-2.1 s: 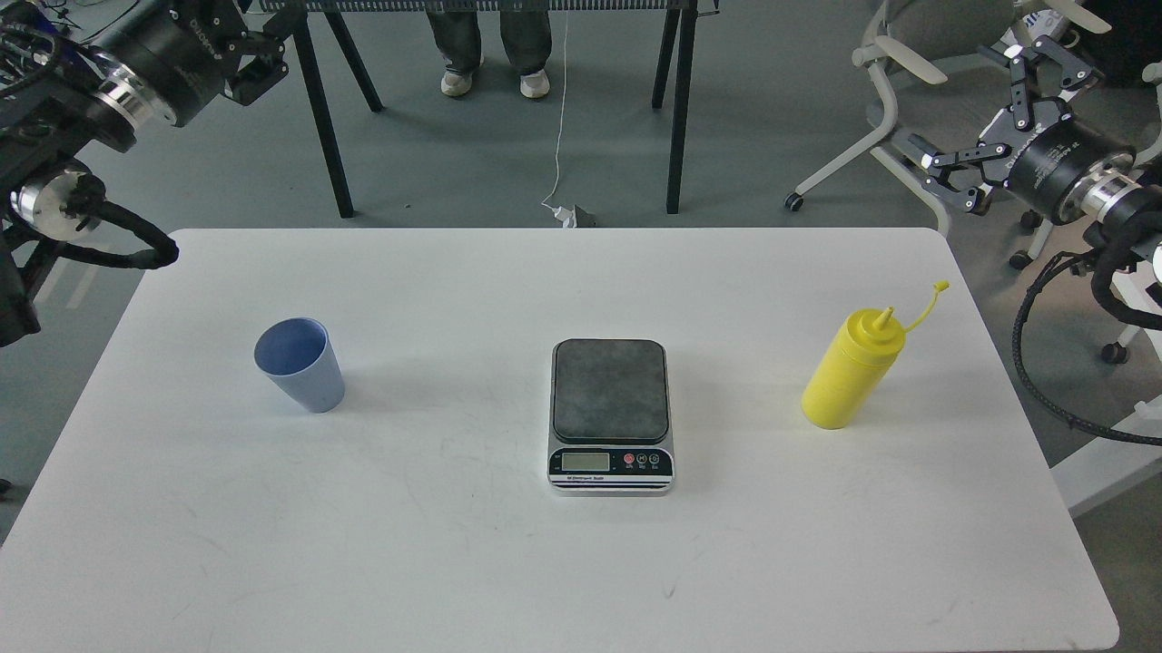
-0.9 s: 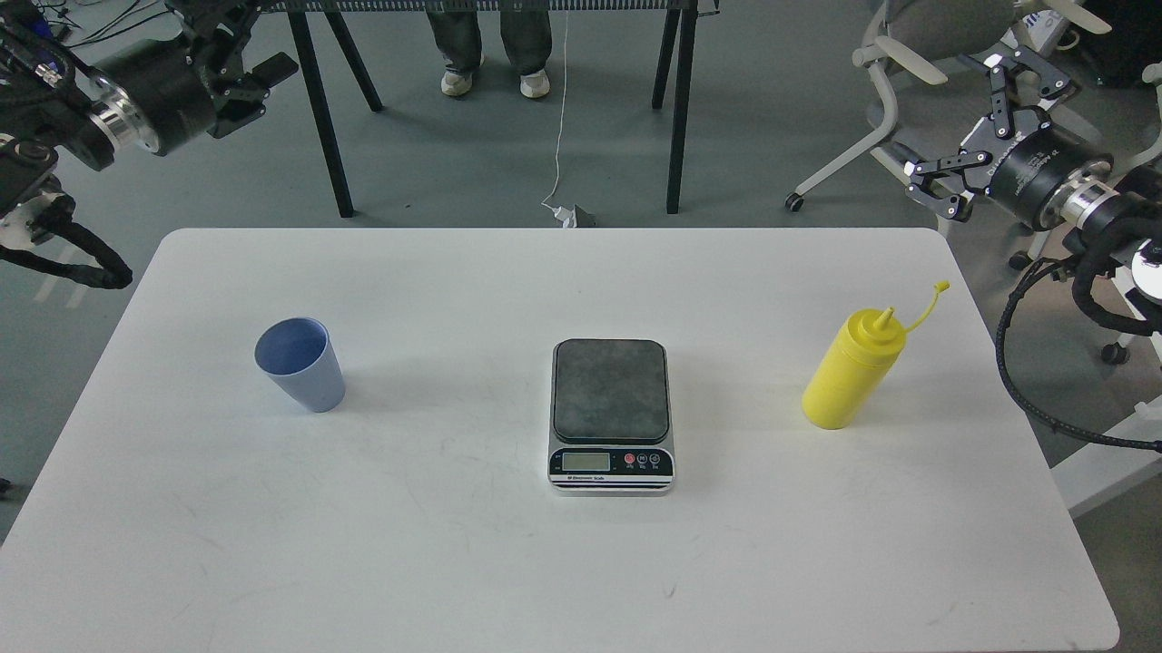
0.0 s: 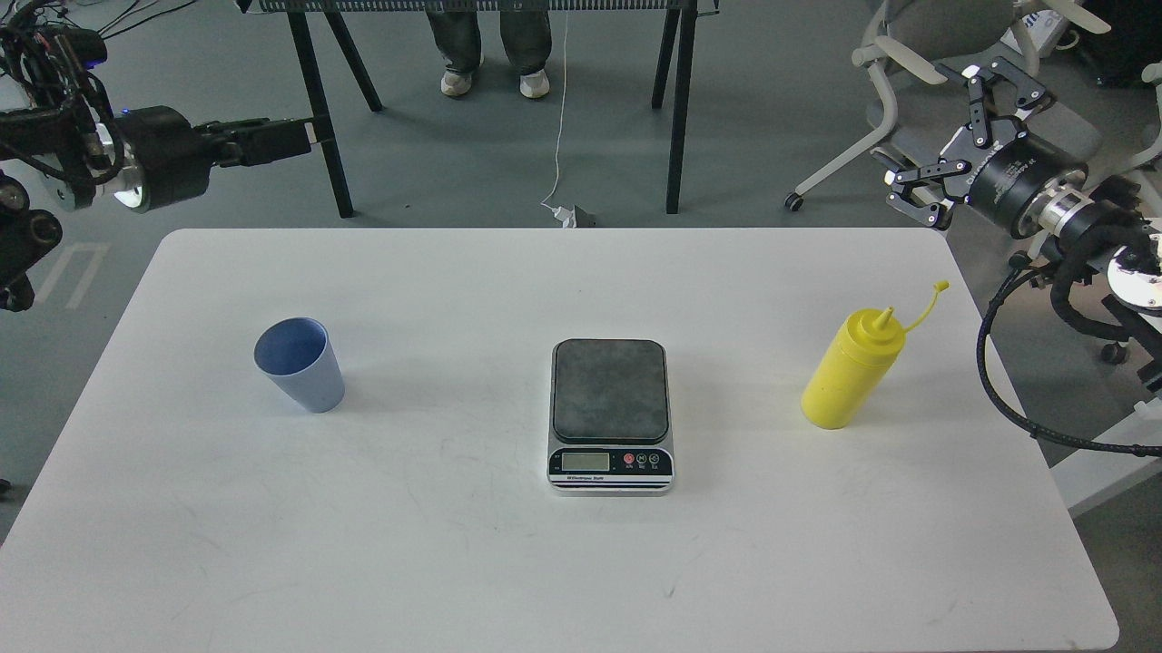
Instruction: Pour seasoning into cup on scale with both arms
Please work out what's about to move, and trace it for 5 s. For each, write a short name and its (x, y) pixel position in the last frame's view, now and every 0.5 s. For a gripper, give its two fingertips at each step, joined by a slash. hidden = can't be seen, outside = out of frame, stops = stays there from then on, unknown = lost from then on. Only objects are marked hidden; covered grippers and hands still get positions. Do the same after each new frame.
robot's left gripper: (336, 127)/(281, 128) (313, 236)/(253, 211) (285, 303)/(226, 281) (294, 318)/(235, 298) (301, 330)/(244, 310) (293, 338)/(239, 319) (292, 341)/(247, 325) (287, 353)/(255, 340) (274, 346)/(270, 344) (277, 341)/(274, 340) (277, 336)/(273, 335)

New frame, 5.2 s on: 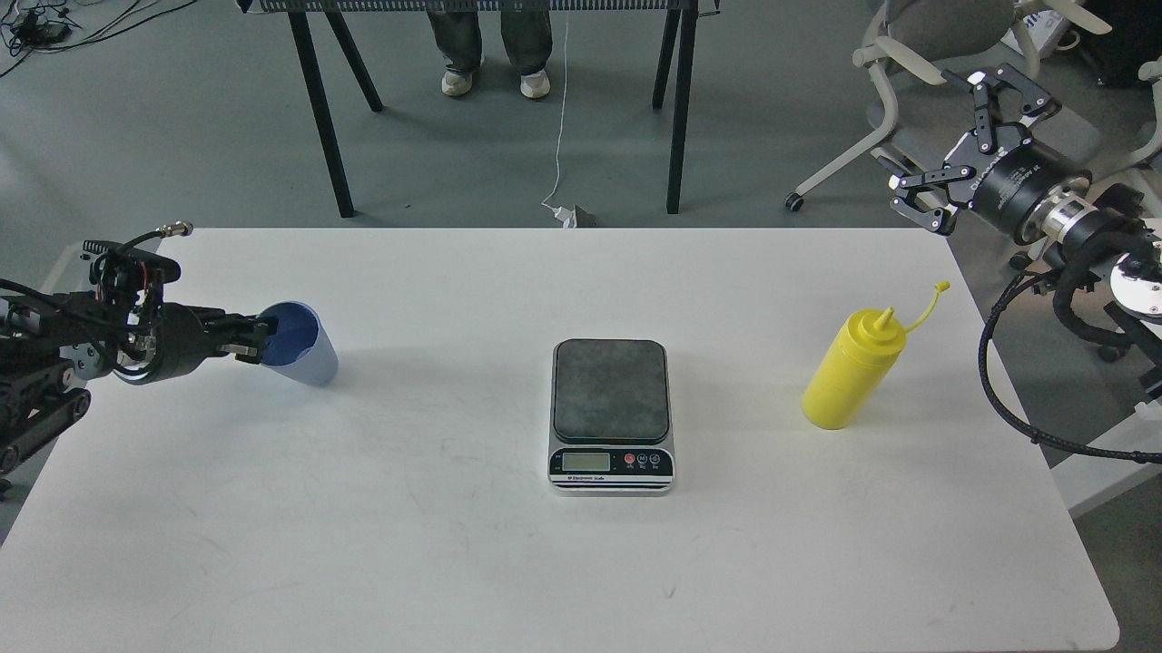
blue plastic cup: (298, 343) (347, 313) (415, 312) (492, 327) (533, 334) (560, 341) (578, 343) (586, 346) (590, 352) stops
robot's left gripper: (281, 328)/(278, 326) (316, 300)/(313, 298) (398, 285)/(395, 283) (476, 305)/(473, 303) (525, 309)/(522, 307) (553, 329)/(550, 327) (572, 324)/(569, 321) (580, 324)/(577, 321) (585, 332)/(579, 325) (587, 333)/(573, 319) (588, 334)/(564, 311)
robot's right gripper: (948, 75)/(886, 152) (945, 73)/(884, 150) (950, 52)/(886, 131) (964, 39)/(899, 119) (964, 47)/(900, 126) (946, 56)/(884, 133) (949, 56)/(886, 133) (949, 58)/(886, 134) (947, 59)/(884, 135) (946, 64)/(884, 139) (934, 67)/(873, 142)

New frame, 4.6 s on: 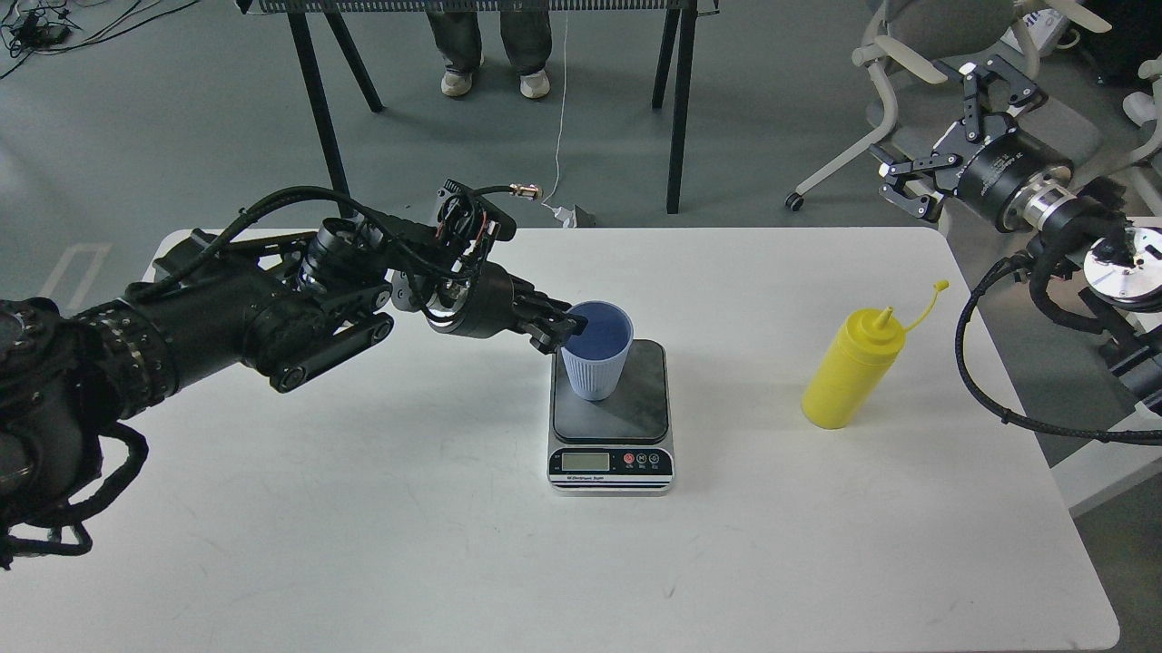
robot's left gripper: (588, 335)/(568, 316) (595, 330)/(568, 307) (596, 291)/(562, 270) (422, 181)/(381, 177) (368, 192)/(329, 199) (416, 217)/(378, 221) (416, 240)/(377, 244) (418, 248)/(380, 253) stops
robot's right gripper: (943, 65)/(881, 140) (933, 68)/(872, 142) (933, 68)/(872, 143) (881, 71)/(824, 145) outside/(788, 55) outside/(988, 21) (1071, 153)/(977, 205) (1028, 291)/(948, 333) (983, 358)/(910, 396) (976, 377)/(905, 412) (950, 376)/(881, 411)

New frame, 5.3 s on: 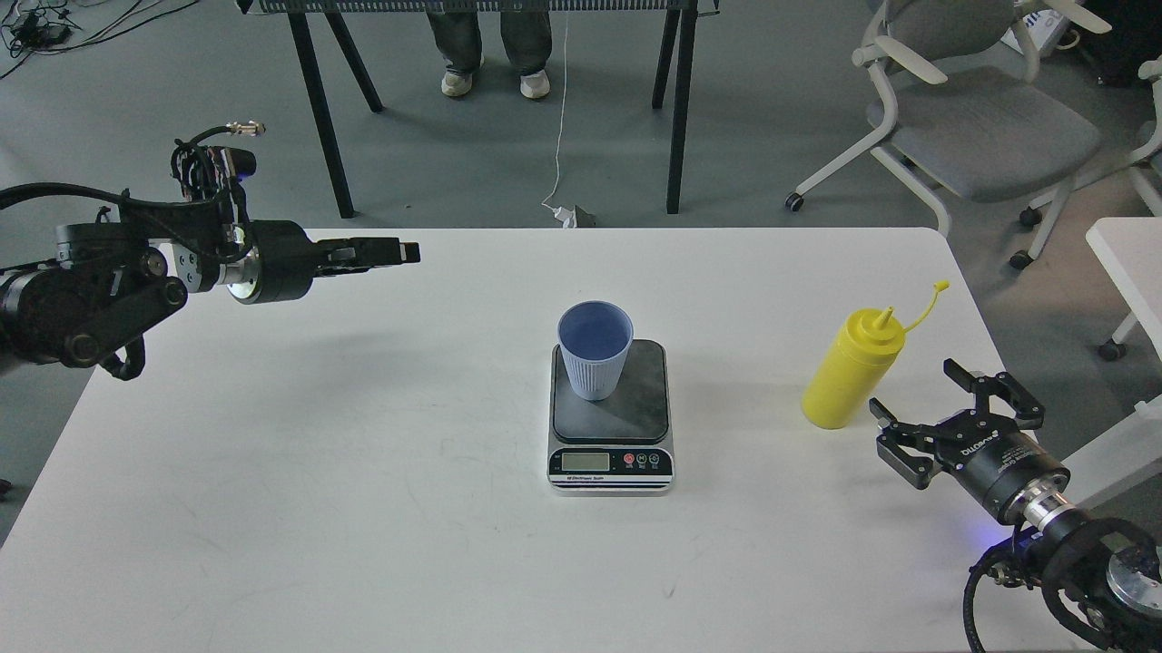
yellow squeeze bottle: (853, 366) (853, 366) (853, 366) (852, 365) (848, 362) (841, 354) (838, 306) (824, 203) (765, 178) (729, 153) (687, 145)
robot's right gripper: (949, 365)/(880, 400) (928, 348)/(860, 382) (908, 338)/(841, 373) (896, 331)/(831, 366) (864, 333)/(830, 353) (857, 333)/(828, 351) (859, 288)/(830, 308) (820, 166)/(795, 199) (766, 148)/(756, 187) (716, 151)/(726, 184) (656, 150)/(679, 170)

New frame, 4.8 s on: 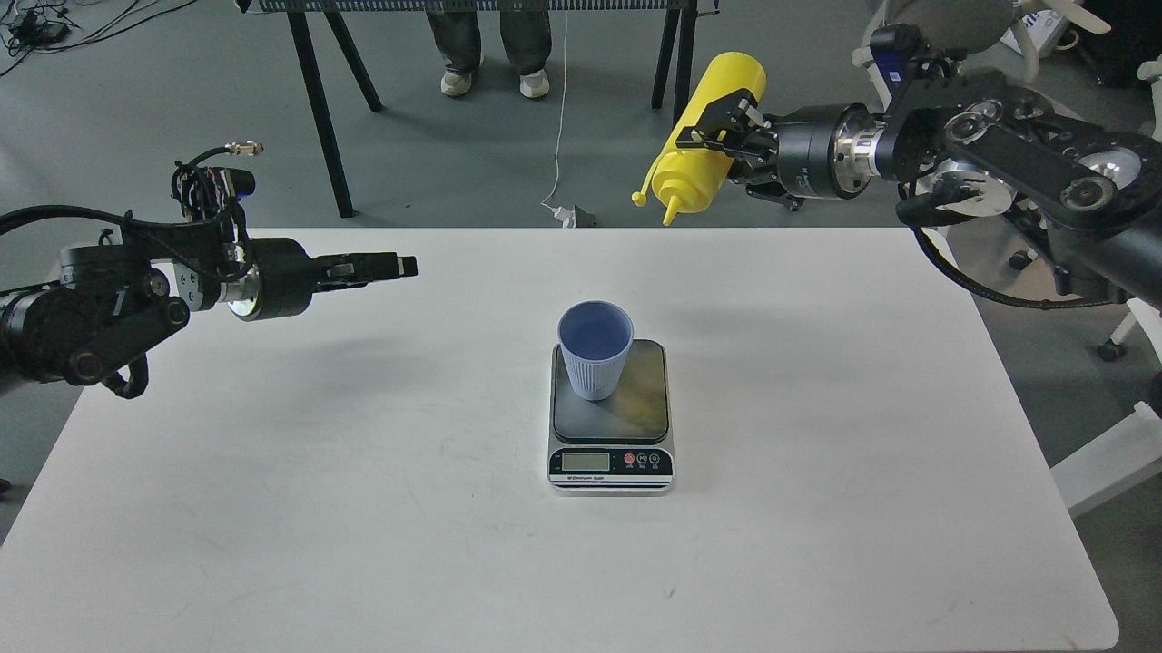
yellow squeeze bottle: (708, 134) (650, 163) (616, 161) (607, 185) (597, 204) (600, 214) (594, 212) (612, 173) (669, 95) (792, 17) (922, 33)
robot's left gripper: (416, 271)/(379, 275) (415, 276)/(377, 280) (414, 276)/(376, 281) (413, 281)/(375, 286) (412, 279)/(374, 284) (412, 279)/(374, 285) (411, 282)/(374, 288) (411, 284)/(373, 289) (409, 285)/(372, 290) stops
robot's right gripper: (686, 137)/(705, 162) (627, 174)/(652, 190) (594, 179)/(623, 185) (590, 208)/(620, 209) (580, 230)/(610, 229) (585, 238)/(615, 237) (578, 236)/(608, 233) (592, 195)/(622, 197) (645, 95)/(665, 121) outside/(793, 20) outside/(936, 25)

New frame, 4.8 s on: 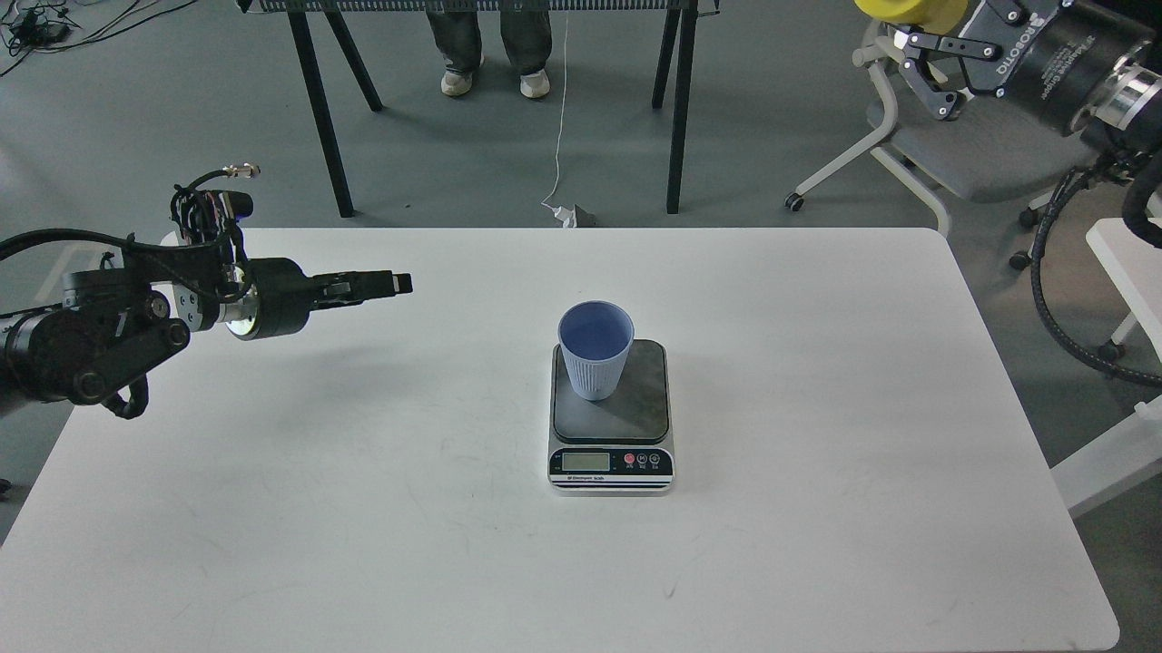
yellow squeeze bottle: (913, 0) (940, 107) (902, 226) (875, 310) (861, 343) (850, 357) (846, 361) (852, 362) stops
robot's left gripper: (411, 288)/(373, 292) (411, 311)/(374, 316) (411, 314)/(374, 318) stops
robot's right gripper: outside/(897, 1) (993, 75)/(950, 107) (910, 214)/(873, 233) (902, 283)/(866, 298) (877, 321)/(843, 334) (868, 335)/(832, 350) (877, 334)/(824, 356) (886, 338)/(822, 366) (904, 336)/(838, 364) (904, 334)/(837, 365) (912, 360)/(844, 392)

